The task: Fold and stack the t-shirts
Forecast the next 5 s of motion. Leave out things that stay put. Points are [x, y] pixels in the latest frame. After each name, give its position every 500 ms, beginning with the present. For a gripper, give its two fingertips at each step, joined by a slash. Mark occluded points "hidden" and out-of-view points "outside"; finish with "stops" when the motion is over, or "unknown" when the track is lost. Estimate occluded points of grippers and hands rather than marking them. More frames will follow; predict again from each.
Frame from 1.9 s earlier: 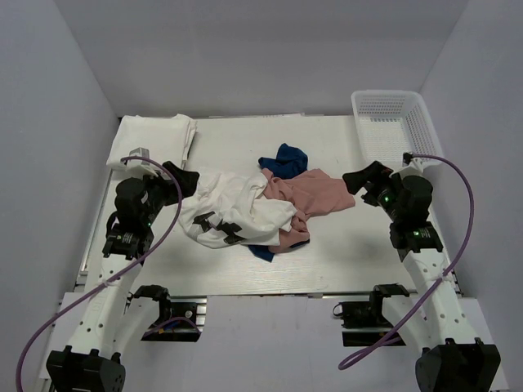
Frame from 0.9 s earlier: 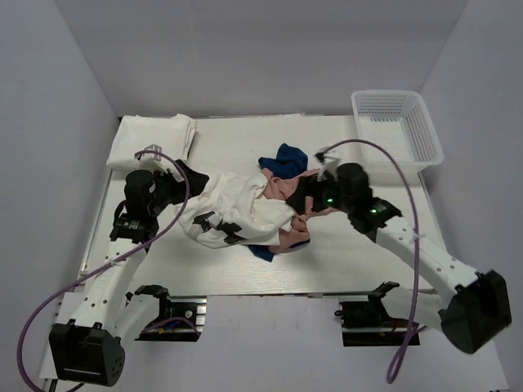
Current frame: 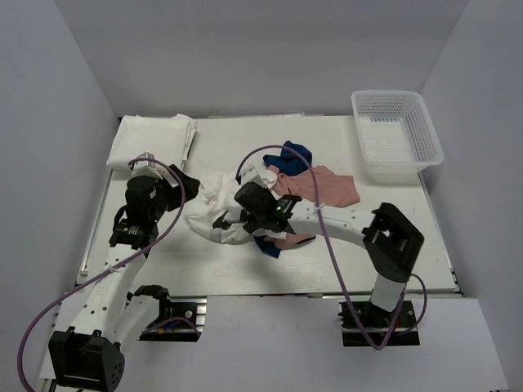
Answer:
white t-shirt with black print: [234, 206] [313, 134] [362, 120] [392, 123] [389, 136] stops
pink t-shirt: [308, 202] [295, 204] [295, 204] [295, 204] [295, 204] [297, 200] [316, 166] [334, 133] [375, 102] [418, 104] [409, 122]
robot's left gripper: [176, 191]/[198, 181] [175, 193]/[196, 182] [174, 195]/[196, 183] [175, 200]/[197, 187] [176, 199]/[198, 186] [178, 196]/[199, 184] [179, 200]/[199, 187] [179, 200]/[199, 187] [176, 198]/[197, 186] [174, 194]/[196, 182] [211, 196]/[230, 191]
robot's right gripper: [267, 205]/[267, 205] [340, 91]/[340, 91] [413, 45]/[414, 46] [417, 100]/[417, 100] [379, 113]/[404, 118] [283, 185]/[305, 178] [277, 203]/[277, 203] [323, 109]/[323, 109] [428, 1]/[428, 1] [452, 37]/[452, 37] [383, 103]/[407, 109]

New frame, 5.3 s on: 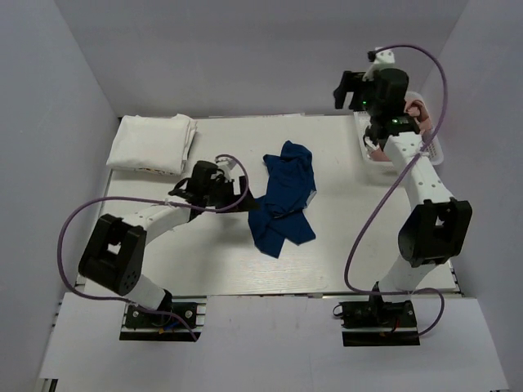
blue Mickey Mouse t-shirt: [283, 198] [283, 198] [285, 183] [289, 144] [278, 185] [275, 209] [276, 216] [276, 216] [276, 216] [271, 188] [270, 166]
robot's left gripper: [240, 208]/[259, 207] [249, 222]/[267, 222] [254, 211]/[254, 211] [209, 154]/[209, 154] [187, 143]/[187, 143] [196, 185]/[222, 180] [221, 209]/[245, 208] [216, 197]/[234, 195] [227, 195]/[227, 195] [211, 173]/[211, 173] [165, 145]/[165, 145]
robot's right gripper: [337, 93]/[362, 92] [296, 162]/[317, 160] [306, 163]/[306, 163] [365, 111]/[365, 111] [376, 115]/[376, 115] [319, 179]/[343, 183] [321, 184]/[346, 187] [302, 161]/[323, 155] [293, 162]/[307, 157] [309, 159]/[309, 159] [407, 103]/[407, 103]

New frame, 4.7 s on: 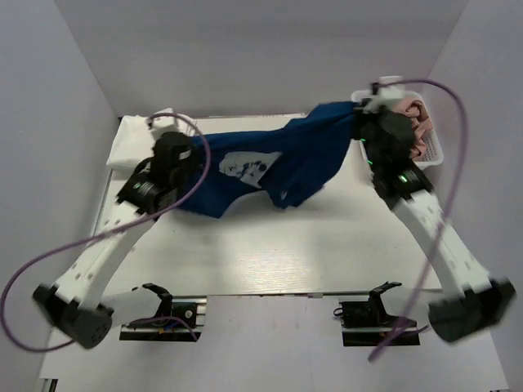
blue Mickey Mouse t-shirt: [266, 162] [274, 170] [278, 201] [260, 218] [257, 219] [273, 210] [290, 208] [293, 207] [291, 208] [286, 212] [286, 212]
robot's left gripper: [189, 154]/[189, 154] [135, 145]/[135, 145] [199, 130]/[210, 128] [202, 179]/[227, 173] [190, 217]/[215, 208] [189, 220]/[213, 209] [190, 250]/[214, 239] [200, 240]/[209, 235] [192, 234]/[192, 234] [168, 256]/[189, 235] [199, 198]/[219, 192]
robot's right gripper: [355, 108]/[355, 108] [449, 104]/[449, 104] [386, 59]/[386, 59] [312, 157]/[336, 154] [270, 220]/[290, 214] [292, 210]/[312, 216] [321, 190]/[343, 197] [301, 223]/[323, 219] [299, 273]/[323, 264] [301, 253]/[327, 248] [301, 228]/[326, 227]

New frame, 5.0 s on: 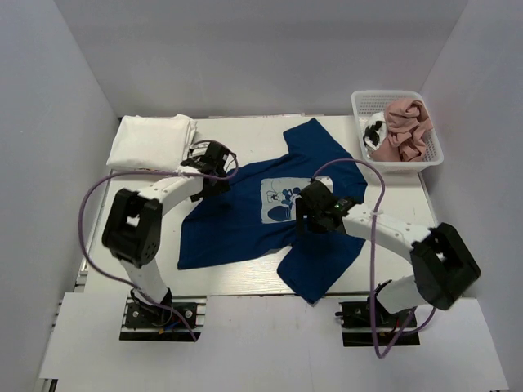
blue Mickey Mouse t-shirt: [286, 212] [286, 212] [285, 212] [283, 209] [274, 199] [272, 197] [273, 197] [279, 201] [284, 203] stops
folded white t-shirt: [152, 144] [152, 144] [152, 144] [152, 144] [149, 146] [148, 146] [148, 146] [148, 146] [148, 146] [148, 146] [146, 135]
robot's left gripper: [198, 197]/[219, 191] [197, 192]/[211, 190] [211, 190]/[211, 190] [204, 144]/[204, 144] [186, 147]/[208, 146] [201, 159]/[224, 158] [203, 194]/[226, 191] [208, 218]/[233, 213] [168, 190]/[192, 182] [165, 188]/[187, 182] [169, 164]/[189, 158]
robot's right gripper: [301, 228]/[326, 227] [301, 222]/[325, 223] [304, 220]/[328, 222] [308, 219]/[332, 220] [308, 208]/[332, 209] [307, 219]/[331, 220] [311, 223]/[334, 227] [337, 223]/[360, 231] [315, 210]/[337, 210] [309, 207]/[330, 205] [308, 202]/[329, 200]

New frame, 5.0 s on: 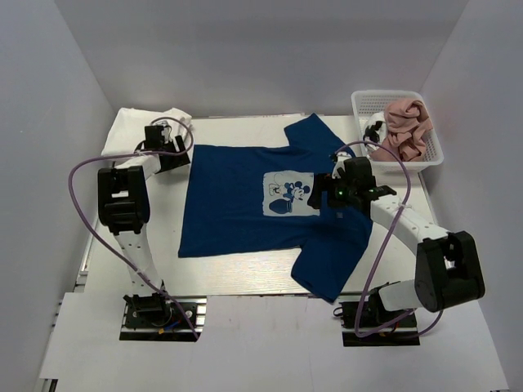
blue Mickey Mouse t-shirt: [284, 203] [284, 203] [284, 203] [284, 203] [284, 203] [283, 203] [280, 195] [279, 184] [278, 180] stops
robot's left gripper: [168, 168]/[187, 162] [176, 164]/[196, 156] [174, 229]/[193, 211] [175, 257]/[189, 238] [185, 250]/[186, 249] [182, 246]/[182, 246] [181, 231]/[181, 231] [185, 198]/[185, 198] [176, 190]/[192, 171] [173, 193]/[191, 176] [189, 200]/[206, 183]
robot's right gripper: [308, 202]/[330, 200] [310, 202]/[332, 201] [304, 231]/[326, 226] [303, 293]/[325, 281] [313, 293]/[334, 285] [327, 289]/[327, 289] [326, 259]/[326, 259] [326, 208]/[326, 208] [324, 181]/[327, 181] [312, 199]/[336, 198] [306, 202]/[329, 202]

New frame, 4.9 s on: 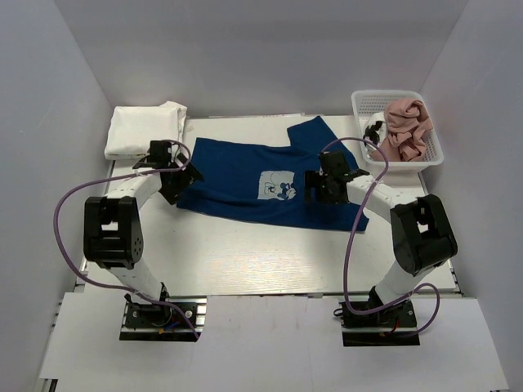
blue Mickey Mouse t-shirt: [278, 180] [278, 180] [277, 177] [277, 176] [272, 193] [268, 211] [267, 221] stops
robot's left gripper: [185, 198]/[203, 181] [197, 195]/[214, 178] [200, 179]/[216, 162] [195, 168]/[211, 151] [192, 192]/[210, 176] [176, 252]/[195, 234] [164, 195]/[183, 177] [157, 192]/[175, 176] [166, 194]/[173, 189] [171, 191]/[171, 191] [172, 192]/[172, 192]
robot's right gripper: [306, 202]/[329, 202] [307, 206]/[330, 206] [310, 207]/[334, 207] [316, 210]/[340, 210] [319, 218]/[342, 220] [320, 248]/[344, 252] [306, 178]/[330, 181] [290, 134]/[312, 133] [286, 145]/[307, 141] [289, 146]/[299, 145] [295, 151]/[295, 151]

